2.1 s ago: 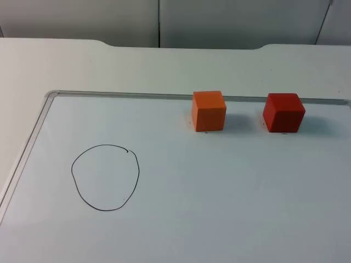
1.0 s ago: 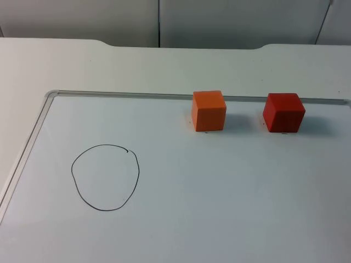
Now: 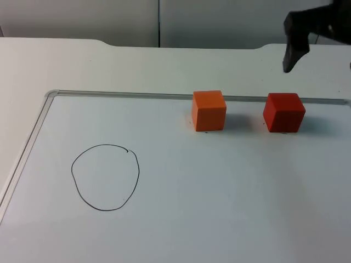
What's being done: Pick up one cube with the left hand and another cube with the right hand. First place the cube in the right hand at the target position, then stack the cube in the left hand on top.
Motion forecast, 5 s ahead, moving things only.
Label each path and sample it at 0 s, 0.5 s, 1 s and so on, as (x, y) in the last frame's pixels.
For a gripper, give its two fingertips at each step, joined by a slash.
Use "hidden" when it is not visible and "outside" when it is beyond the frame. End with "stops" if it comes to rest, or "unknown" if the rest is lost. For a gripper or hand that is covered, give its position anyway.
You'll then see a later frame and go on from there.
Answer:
red cube: (284, 112) (284, 112) (284, 112) (288, 102) hidden hidden hidden hidden hidden hidden hidden
right gripper: (286, 72)/(350, 69) (265, 104)/(327, 106) (260, 119)/(306, 123) (269, 113)/(305, 112) outside outside outside outside outside outside outside

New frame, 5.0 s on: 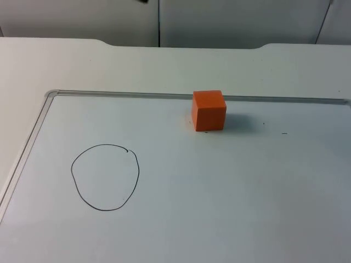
orange cube: (209, 111) (209, 111) (209, 111) (209, 111) (209, 111) (208, 111) (198, 74) (190, 17) hidden hidden hidden
left gripper: outside (173, 74)/(235, 66) (165, 100)/(225, 92) (171, 108)/(229, 102) (180, 115)/(237, 114) (185, 117)/(227, 116) (182, 76)/(218, 79) (172, 15)/(212, 22) outside outside outside

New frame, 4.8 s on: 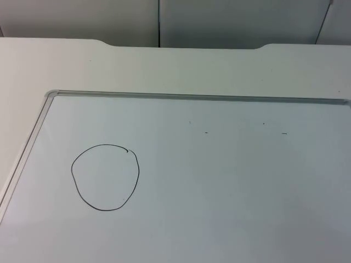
red cube: hidden (124, 75) (109, 102) (104, 140) (105, 165) stops
orange cube: hidden hidden hidden hidden hidden hidden hidden hidden (18, 87) (39, 100) (75, 121)
left gripper: outside outside outside outside outside outside outside outside (3, 76)/(37, 94) (25, 90)/(59, 109) (62, 114)/(96, 133)
right gripper: outside (108, 93)/(140, 68) (96, 123)/(126, 96) (93, 162)/(121, 133) (95, 188)/(120, 159) (95, 187)/(120, 158) (83, 198)/(132, 155) outside outside outside outside

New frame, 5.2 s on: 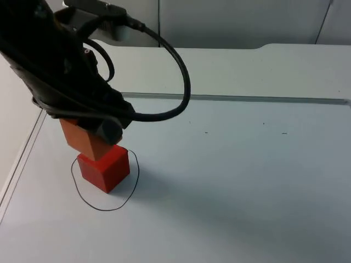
orange cube: (89, 130) (98, 132) (101, 141) stops
left gripper: (77, 123)/(111, 143) (86, 126)/(118, 146) (88, 135)/(119, 156) (90, 137)/(121, 157) (88, 136)/(122, 158) (80, 111)/(132, 142) (88, 37)/(144, 58) outside outside outside outside

